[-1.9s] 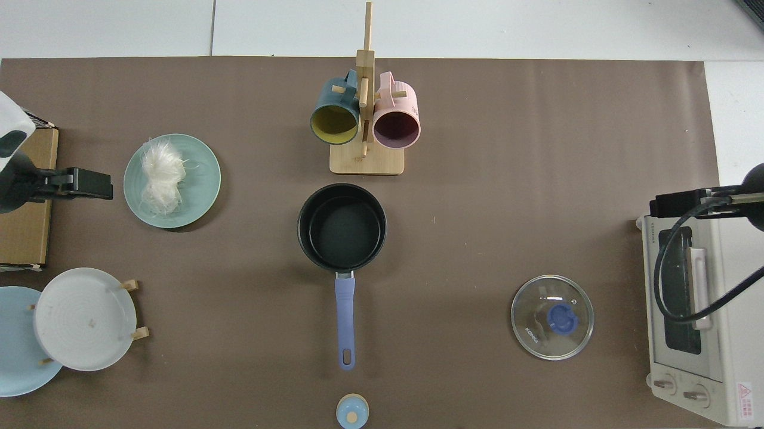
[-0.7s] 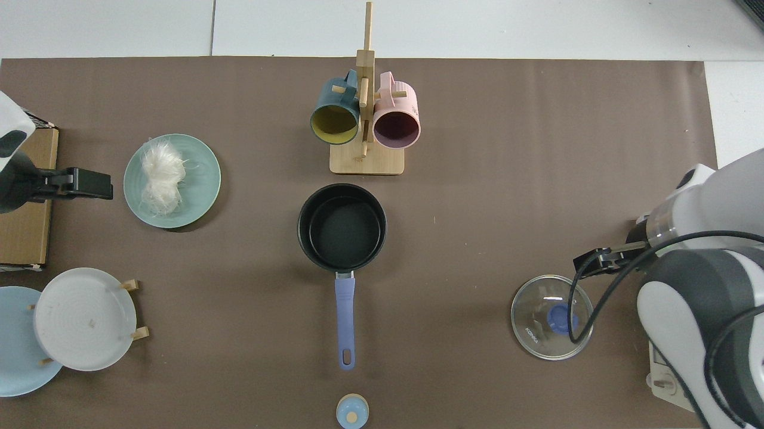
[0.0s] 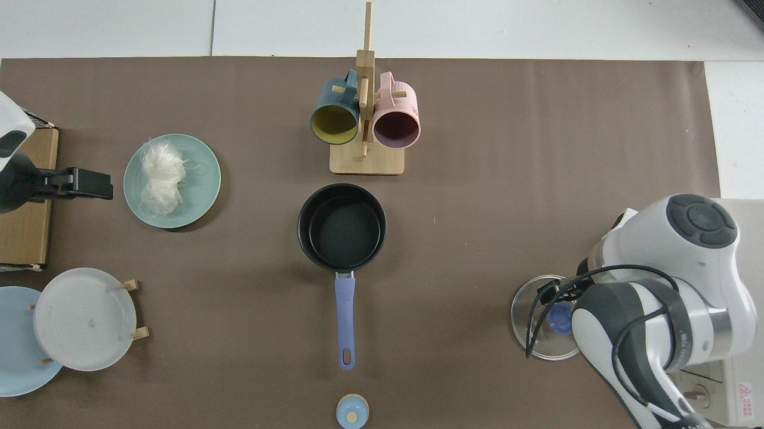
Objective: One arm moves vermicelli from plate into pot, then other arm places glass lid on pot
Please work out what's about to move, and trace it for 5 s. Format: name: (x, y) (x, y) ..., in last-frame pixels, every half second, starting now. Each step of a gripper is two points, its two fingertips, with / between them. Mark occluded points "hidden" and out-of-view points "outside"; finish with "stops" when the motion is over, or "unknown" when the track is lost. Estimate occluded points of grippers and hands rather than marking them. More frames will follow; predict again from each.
white vermicelli bundle: (162, 178) (162, 178) (162, 178) (162, 178) (163, 179) (176, 182) (213, 182) (283, 208) (339, 235) (343, 232) (341, 228)
glass lid with blue knob: (552, 317) (552, 317) (552, 317) (555, 310) (561, 289) (568, 258) (573, 237) (575, 225) (575, 225) (571, 227) (560, 231)
robot's left gripper: (108, 192)/(45, 196) (105, 178)/(42, 184) (149, 152)/(100, 164) (178, 158)/(137, 169) (186, 166)/(147, 178) (180, 167)/(160, 172) (188, 148)/(165, 156) (311, 190)/(288, 198) (354, 221)/(333, 226) (356, 221)/(337, 225) (338, 190)/(293, 204)
robot's right gripper: (594, 294)/(549, 302) (581, 311)/(539, 317) (579, 318)/(538, 325) (567, 322)/(547, 325) (579, 289)/(557, 290) (583, 259)/(558, 261) (588, 232)/(562, 233) (591, 228)/(565, 229) (592, 228)/(566, 229) (589, 230)/(563, 231) (580, 233)/(555, 234)

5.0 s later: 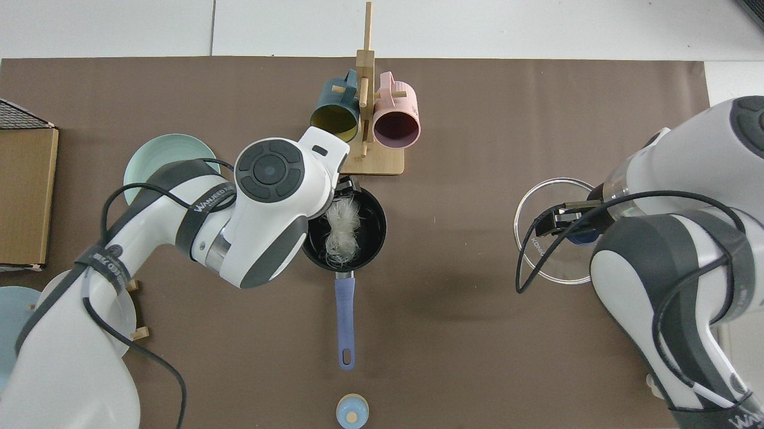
glass lid with blue knob: (566, 231) (498, 234) (406, 248) (352, 228) (344, 226) stops
robot's left gripper: (344, 193)/(299, 207) (244, 168)/(190, 180) (115, 200)/(51, 206) (109, 216)/(46, 221) stops
robot's right gripper: (582, 234)/(557, 234) (511, 240)/(486, 236) (423, 254)/(399, 247) (367, 226)/(345, 217) (354, 224)/(333, 215) (351, 231)/(331, 223) (351, 233)/(331, 225) (350, 234)/(330, 225) (351, 234)/(330, 225) stops

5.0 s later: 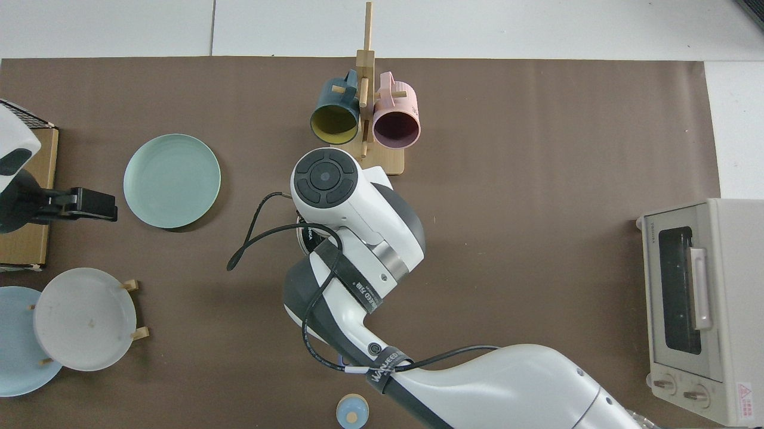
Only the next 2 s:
robot's right gripper: (355, 232)/(330, 222) (366, 229)/(321, 211) (416, 197)/(362, 181) (561, 170)/(504, 160) (689, 162)/(627, 155)

